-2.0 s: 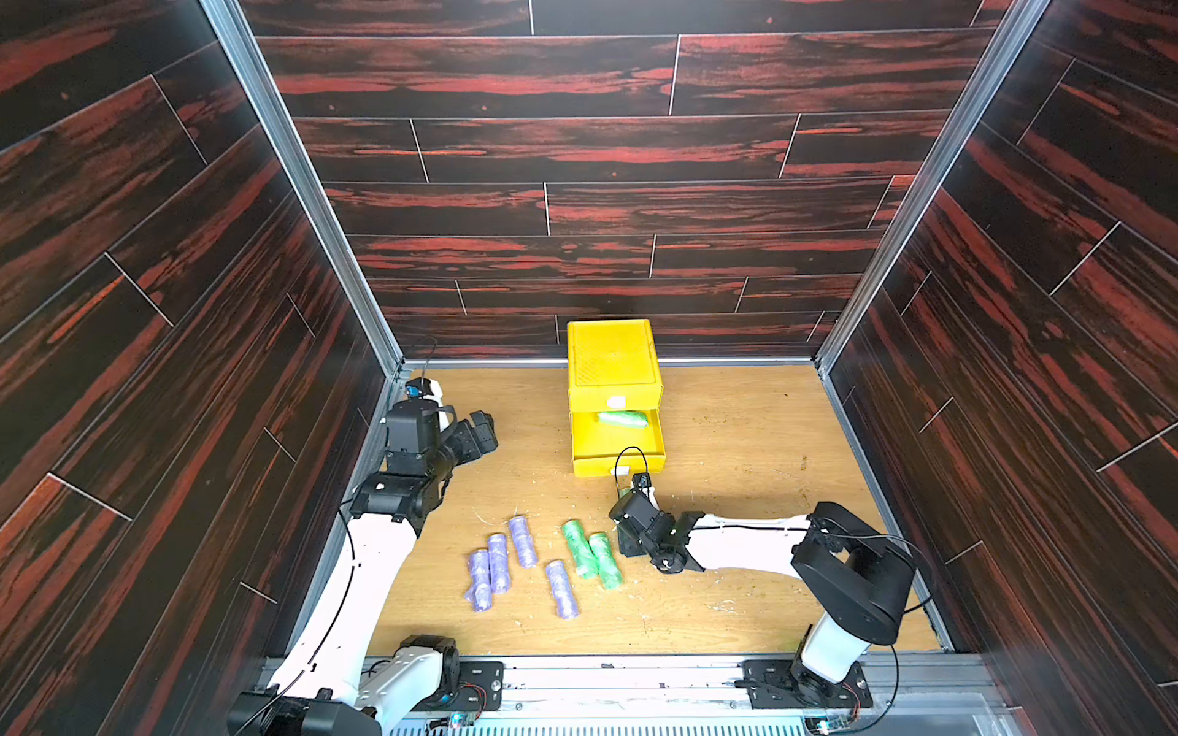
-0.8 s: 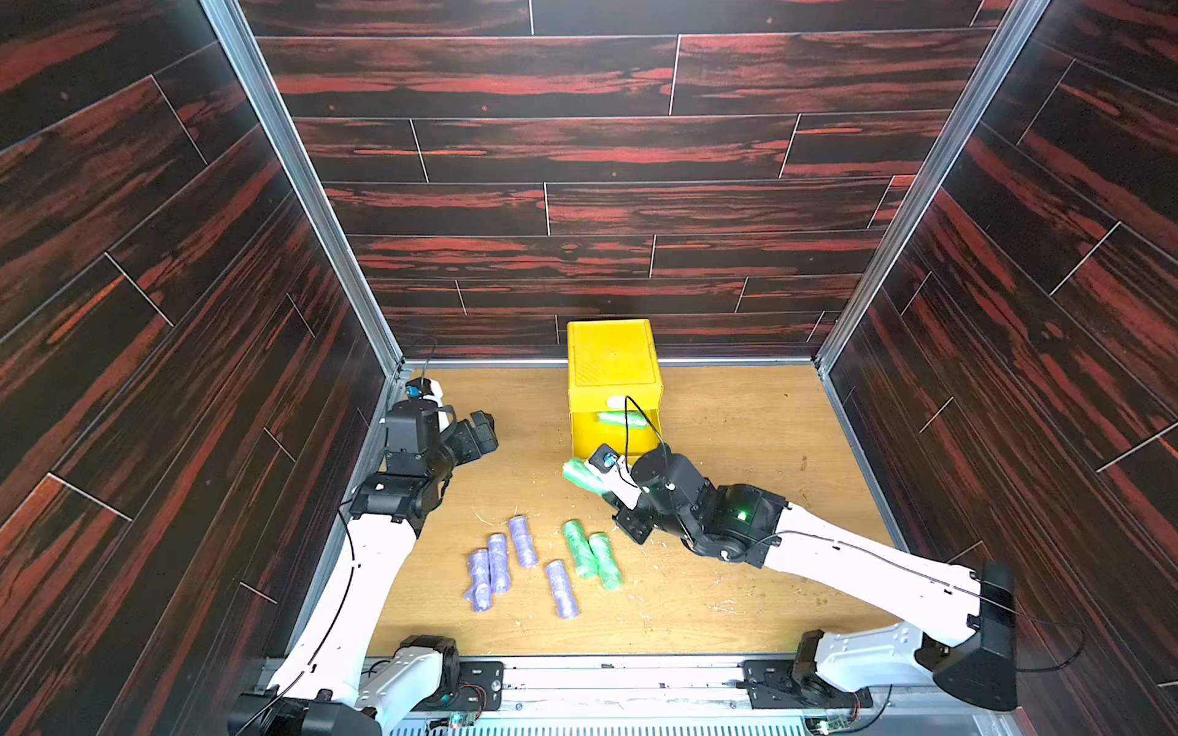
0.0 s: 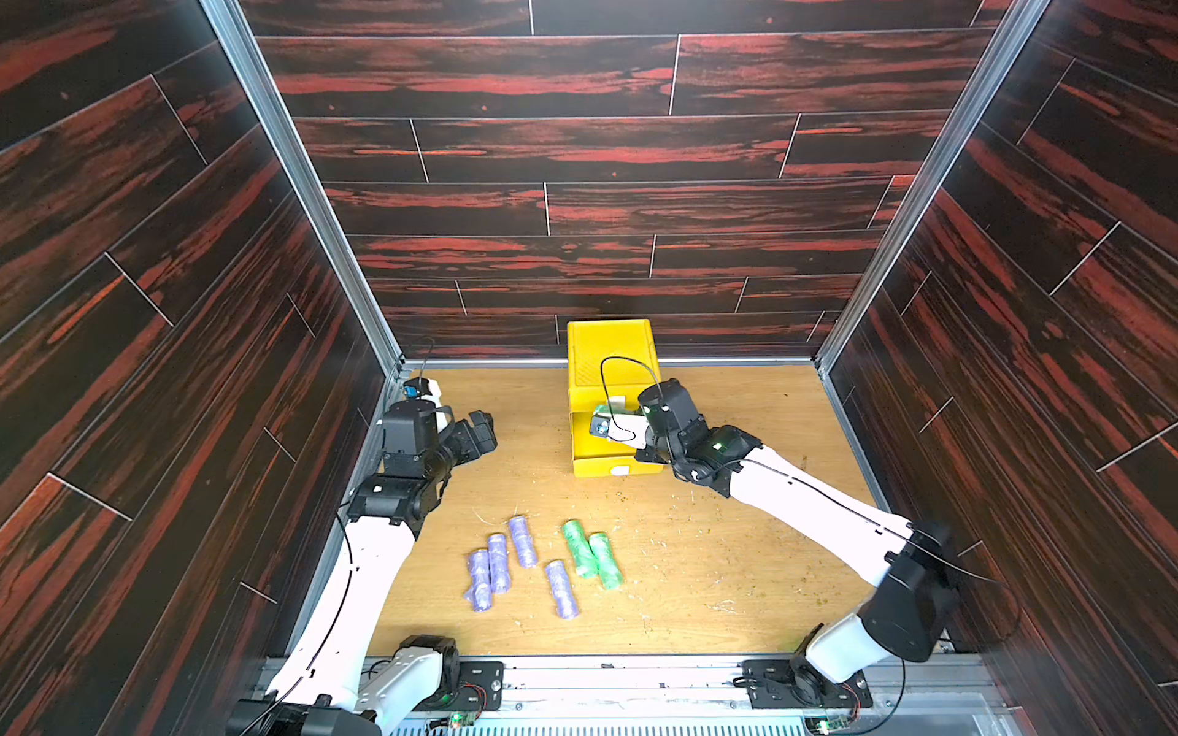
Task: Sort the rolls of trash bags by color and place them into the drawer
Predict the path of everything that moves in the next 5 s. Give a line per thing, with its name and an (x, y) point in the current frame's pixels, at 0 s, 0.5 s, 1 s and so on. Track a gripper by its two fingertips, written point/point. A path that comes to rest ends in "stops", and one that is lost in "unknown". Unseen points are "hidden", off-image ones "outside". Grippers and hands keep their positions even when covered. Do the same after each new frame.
green trash bag roll: (615, 416) hidden hidden hidden hidden (615, 445) stops
left gripper: (484, 412)/(497, 443) (482, 412)/(495, 443) (481, 412)/(494, 443) (480, 412)/(493, 443) (480, 412)/(493, 443) (480, 412)/(493, 443) (491, 428)/(507, 454) (547, 506)/(576, 506) (572, 548)/(609, 535) (567, 554)/(599, 544) (568, 556)/(596, 547)
right gripper: (618, 429)/(624, 410) (616, 438)/(619, 420) (615, 443)/(617, 424) (615, 444)/(617, 424) (616, 445)/(618, 421) (628, 434)/(634, 404) (661, 392)/(683, 371) (699, 374)/(741, 368) (720, 372)/(769, 372) stops

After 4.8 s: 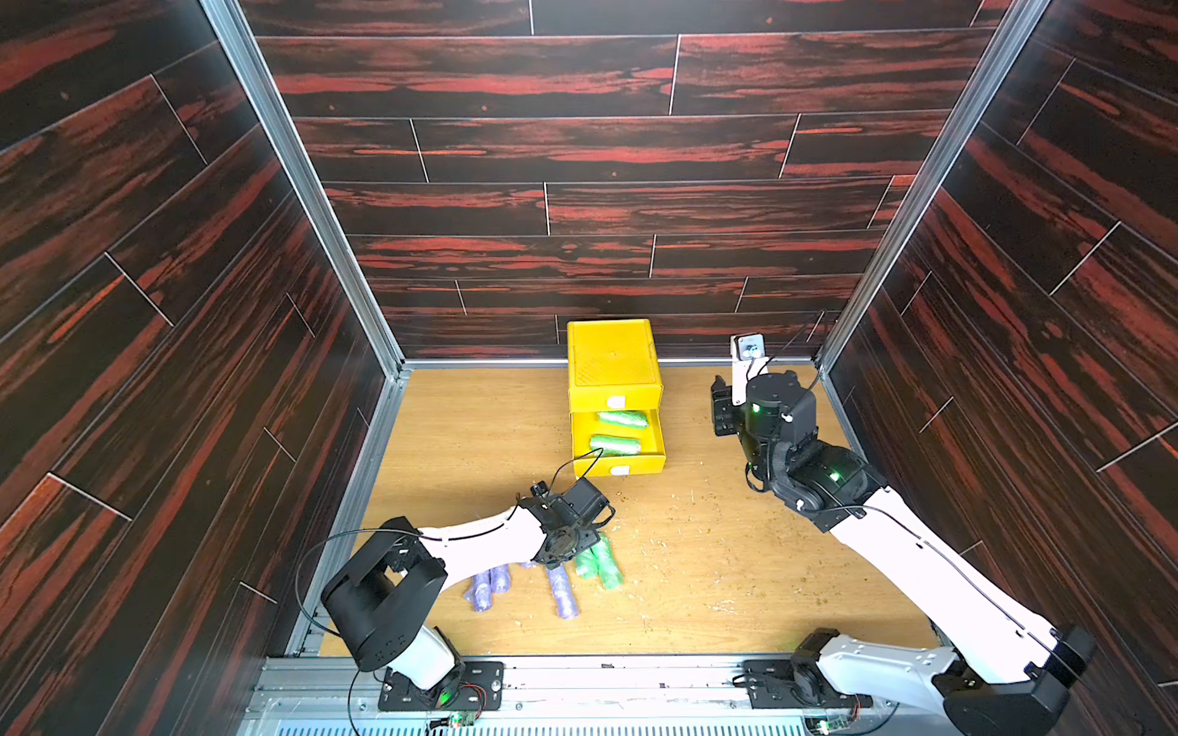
green trash bag roll: (580, 546) (581, 549) (580, 547) (576, 537) hidden hidden hidden hidden hidden (607, 431) (607, 431)
left gripper: (567, 556)/(596, 546) (569, 556)/(594, 548) (569, 553)/(591, 545) (565, 537)/(587, 531) (567, 445)/(581, 460) (586, 416)/(589, 435) (607, 420)/(607, 439) (609, 423)/(609, 441) (609, 422)/(609, 443) (603, 414)/(604, 437) (578, 419)/(588, 439)

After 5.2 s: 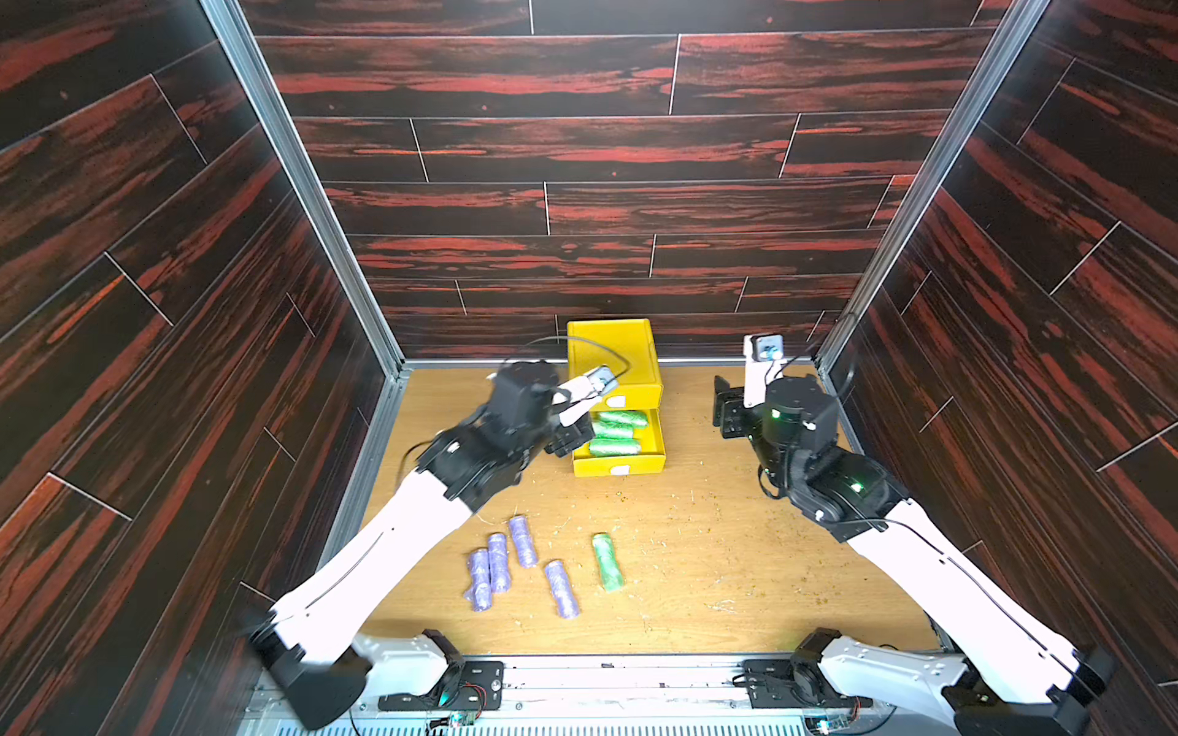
green trash bag roll: (606, 561) (606, 561) (606, 561) (606, 561) (607, 562) (609, 563) hidden (615, 414) (615, 396) hidden hidden
left gripper: (567, 423)/(582, 442) (506, 438)/(541, 445) (444, 441)/(504, 439) (415, 443)/(485, 435) stops
right gripper: (718, 377)/(769, 379) (666, 427)/(709, 407) (616, 508)/(651, 491) (591, 555)/(623, 540) (590, 565)/(620, 552) (596, 566)/(619, 556) (595, 530)/(616, 519) (602, 449)/(621, 435) (616, 410)/(625, 392) (617, 422)/(621, 404) (617, 431)/(620, 413)

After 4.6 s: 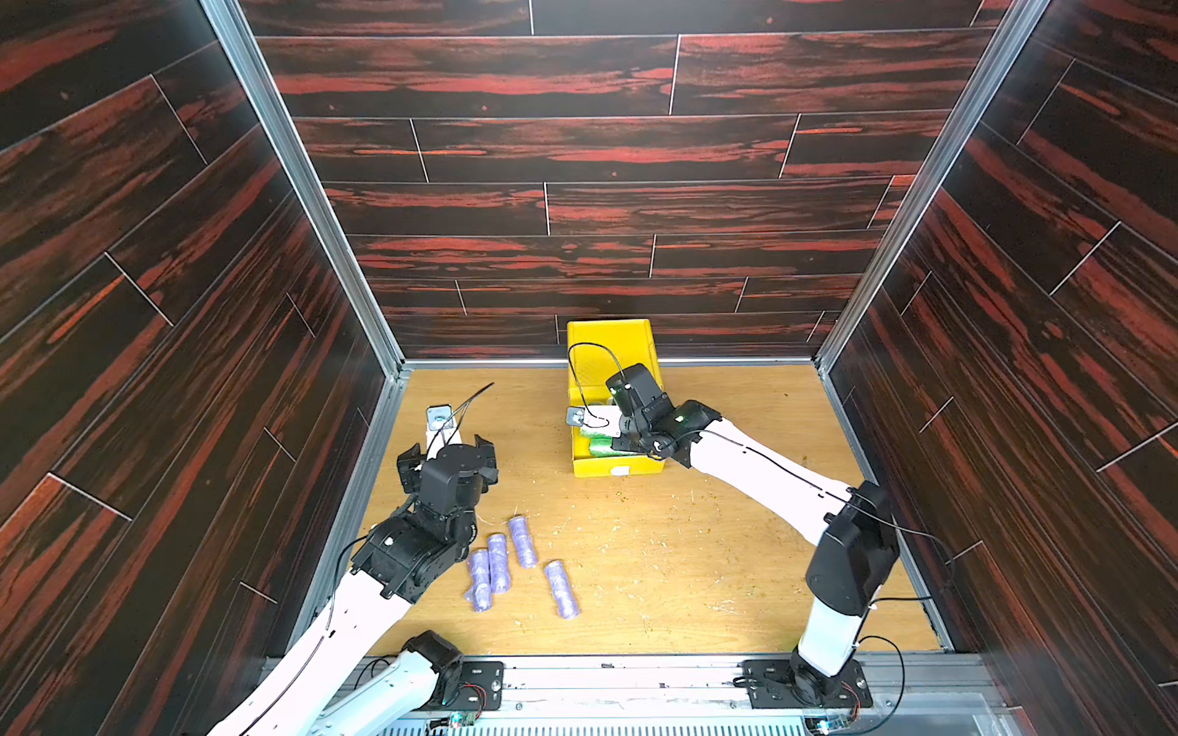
right gripper: (617, 427)/(620, 408) (617, 432)/(620, 414) (617, 438)/(620, 420) (615, 442)/(618, 423) (615, 442)/(618, 423) (613, 443)/(616, 425) (606, 447)/(610, 429) (605, 450)/(609, 432) (609, 449)/(613, 430) (609, 448)/(613, 425) (611, 440)/(617, 408)

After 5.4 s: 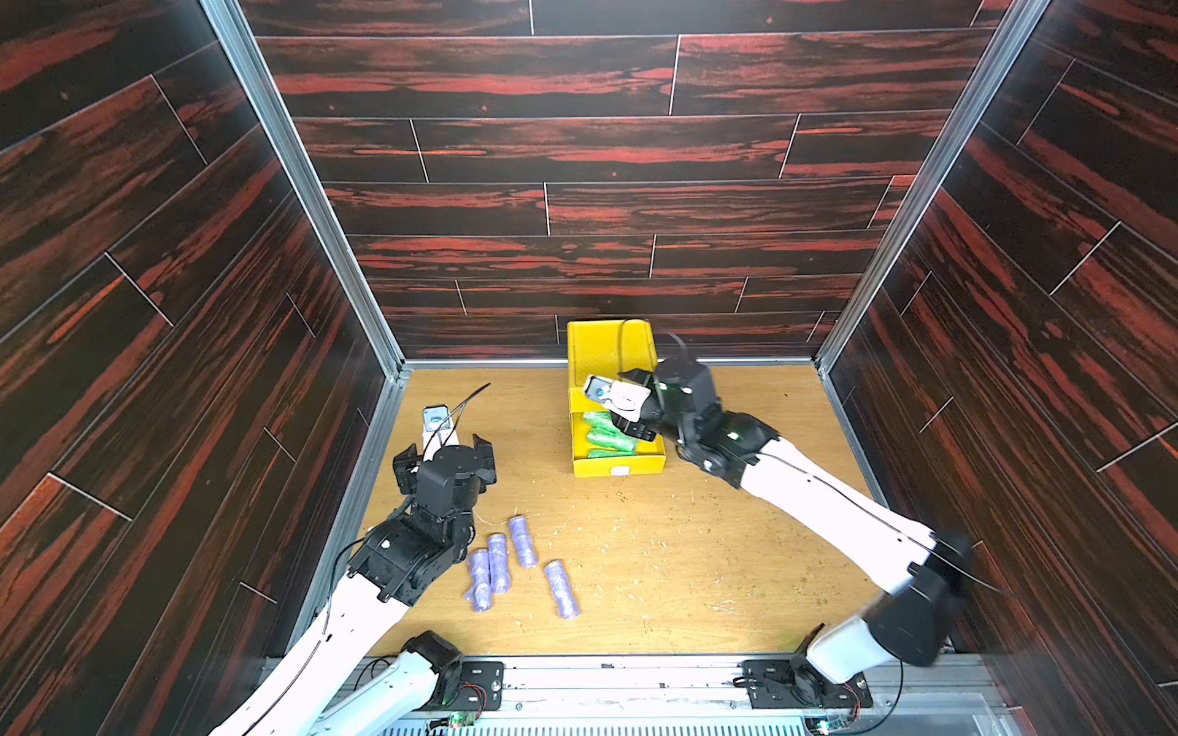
yellow drawer cabinet: (613, 377) (613, 377) (613, 377) (613, 377) (613, 377) (613, 377) (615, 378) (618, 380) (628, 383) (635, 386) (638, 387)
yellow drawer: (618, 442) (618, 442) (618, 442) (618, 442) (618, 442) (619, 442) (620, 442) (622, 441) (631, 439) (636, 427) (637, 413)
left gripper: (410, 445)/(480, 436) (455, 374)/(539, 366) (549, 334)/(583, 343) (564, 327)/(575, 352) (577, 326)/(589, 345) (575, 331)/(586, 350) (576, 332)/(587, 350) (579, 334)/(590, 350) (590, 337)/(599, 355) stops
right gripper: (617, 425)/(630, 375) (642, 399)/(688, 388) (659, 448)/(698, 446) (660, 511)/(691, 515) (643, 544)/(655, 547) (634, 521)/(643, 525) (627, 498)/(636, 501) (620, 477)/(630, 479) (620, 471)/(630, 471) (623, 453)/(632, 453) (627, 436)/(636, 437)

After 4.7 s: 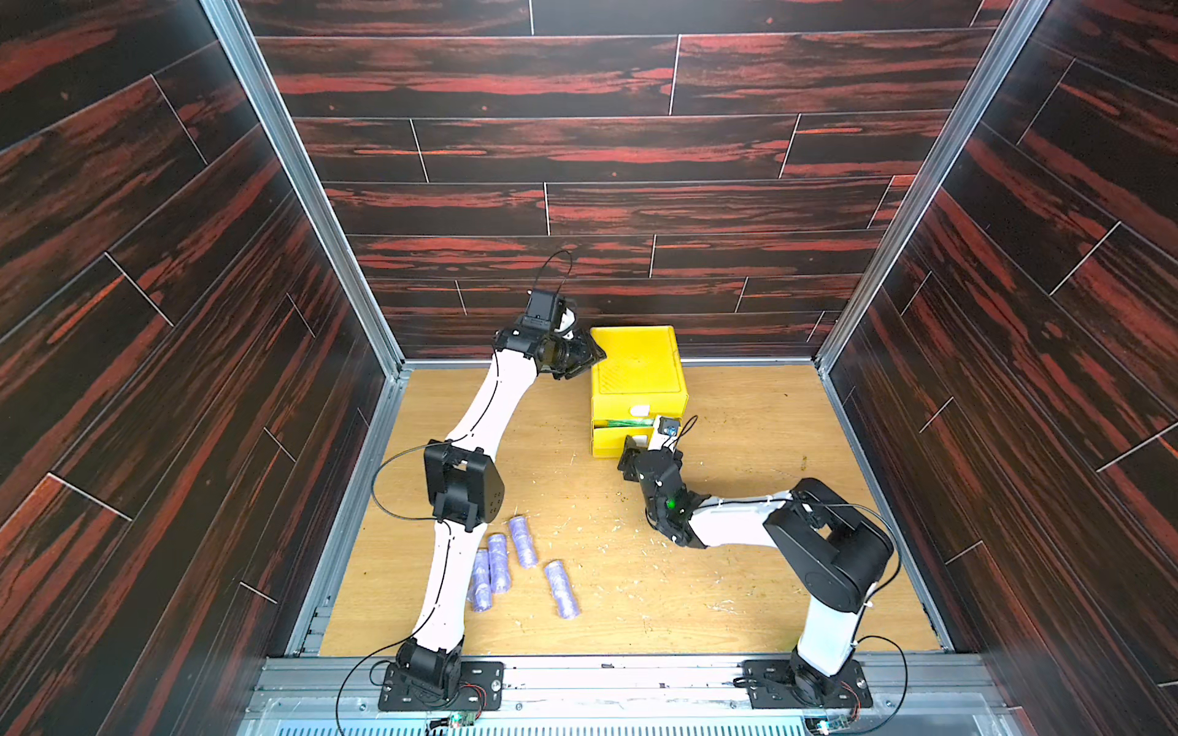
yellow drawer: (635, 427) (635, 427) (635, 427) (635, 427) (635, 427) (635, 427) (635, 427) (635, 427) (635, 428) (635, 437) (637, 467)
left gripper: (596, 340)/(606, 357) (596, 340)/(607, 357) (599, 343)/(612, 361) (584, 334)/(595, 352) (525, 364)/(539, 380) (496, 399)/(511, 414) (495, 429)/(508, 443) stops
right gripper: (626, 440)/(635, 440) (628, 433)/(638, 435) (641, 431)/(665, 432) (641, 484)/(668, 435) (642, 494)/(658, 443) (637, 490)/(647, 446) (628, 486)/(637, 445) (631, 486)/(636, 446) (630, 486)/(635, 448) (631, 495)/(638, 458) (639, 534)/(646, 493)

